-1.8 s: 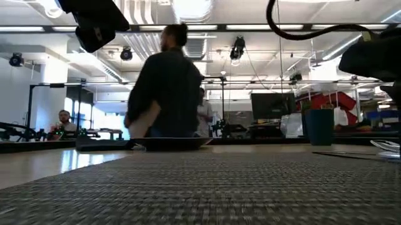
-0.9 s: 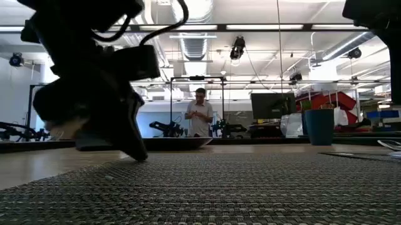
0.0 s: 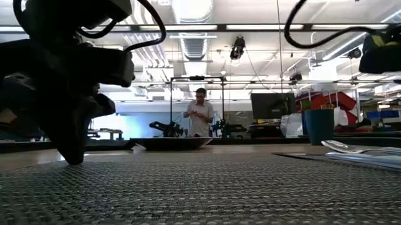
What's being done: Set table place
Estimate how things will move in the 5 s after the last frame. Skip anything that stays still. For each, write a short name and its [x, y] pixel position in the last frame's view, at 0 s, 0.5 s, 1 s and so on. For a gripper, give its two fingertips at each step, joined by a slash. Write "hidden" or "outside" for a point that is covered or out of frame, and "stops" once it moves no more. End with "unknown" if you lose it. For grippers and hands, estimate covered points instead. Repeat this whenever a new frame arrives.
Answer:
silver spoon: [361, 149] [362, 149] [367, 149] [365, 149] [377, 118] [384, 138] [384, 149] stops
silver table knife: [343, 159] [345, 159] [351, 158] stops
left gripper: [75, 164]/[79, 162] [76, 164]/[80, 162] [84, 163]/[88, 161] [85, 164]/[90, 162] [85, 164]/[89, 162] [86, 164]/[91, 162] [86, 164]/[91, 162] [87, 164]/[91, 162] [88, 163]/[93, 161] [91, 162]/[96, 160] [93, 161]/[97, 159]
right gripper: outside [397, 153]/[400, 151] [393, 152]/[400, 151] [400, 152]/[400, 151] outside outside outside outside outside [370, 130]/[396, 133] [364, 153]/[395, 154]

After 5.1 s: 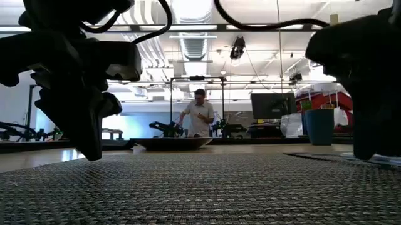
silver table knife: [352, 158] [347, 139] [350, 133] [362, 146] [369, 154] [367, 157] stops
right gripper: [362, 159]/[395, 159] [362, 141]/[381, 139] [362, 130]/[373, 128] outside outside outside outside outside outside outside outside

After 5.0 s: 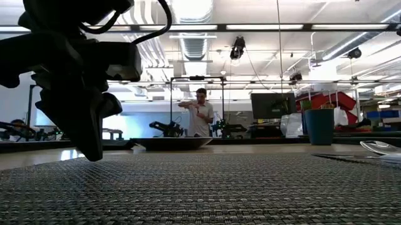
dark glossy plate: [172, 144] [172, 144] [172, 144] [172, 144] [172, 144] [173, 143] [174, 143] [180, 133] [189, 117] [198, 101] [208, 107]
left gripper: [94, 161]/[98, 159] [125, 137]/[128, 136] [127, 138]/[132, 134] [128, 139]/[136, 133] [130, 140]/[139, 132] [134, 143]/[141, 135] [139, 146]/[144, 138] [142, 139]/[146, 130] [145, 125]/[148, 116] [147, 111]/[150, 102] [153, 112]/[157, 102]

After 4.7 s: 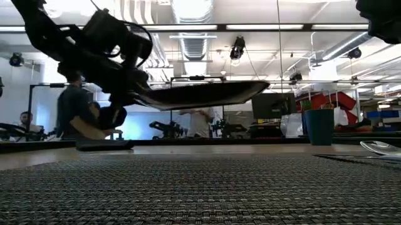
gray woven placemat: [200, 188] [201, 188] [201, 189] [202, 189] [202, 189] [202, 189] [205, 189] [208, 189] stops
dark glossy plate: [202, 95] [212, 115] [222, 136] [232, 151] [241, 150] [246, 157] [272, 159] [289, 160] [286, 159] [279, 158] [278, 157]
left gripper: [148, 106]/[150, 96] [156, 117]/[161, 106] [164, 128]/[171, 115] [174, 132]/[183, 118] [179, 117]/[185, 104] [130, 134]/[133, 131] [106, 159]/[110, 157] [106, 164]/[110, 162] [107, 164]/[112, 162] [107, 164]/[112, 162] [124, 148]/[128, 145]
right gripper: outside outside outside [333, 102]/[339, 102] [327, 99]/[333, 99] [296, 88]/[302, 89] [298, 130]/[307, 131] [286, 143]/[294, 145] [263, 144]/[271, 145] [249, 132]/[256, 134] [262, 114]/[268, 116]

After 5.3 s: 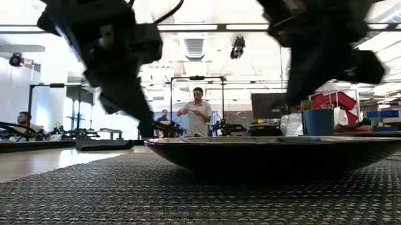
left gripper: [149, 123]/[152, 120] [187, 92]/[191, 89] [193, 88]/[197, 84] [193, 88]/[197, 84] [193, 89]/[196, 85] [190, 91]/[194, 88] [190, 92]/[194, 88] [190, 92]/[194, 89] [184, 98]/[188, 95] stops
right gripper: [286, 104]/[292, 105] outside outside outside [375, 146]/[390, 148] [368, 152]/[379, 154] [364, 143]/[373, 143] [360, 129]/[368, 129] outside outside outside

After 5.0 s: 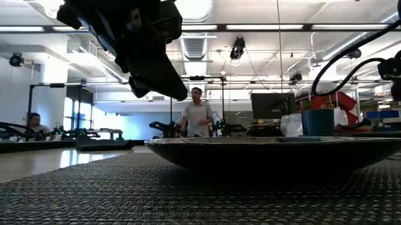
silver spoon: hidden hidden hidden hidden hidden hidden hidden hidden [370, 69] [279, 82] [214, 105]
left gripper: [182, 101]/[186, 97] [182, 100]/[186, 97] [181, 101]/[185, 98] [180, 102]/[184, 99] [179, 103]/[183, 100] [179, 104]/[183, 101] [178, 104]/[182, 101] [149, 96]/[153, 93] [112, 85]/[116, 83] outside outside
right gripper: outside outside outside outside outside outside outside outside [348, 69]/[353, 70] [264, 80]/[269, 81] [204, 103]/[209, 104]

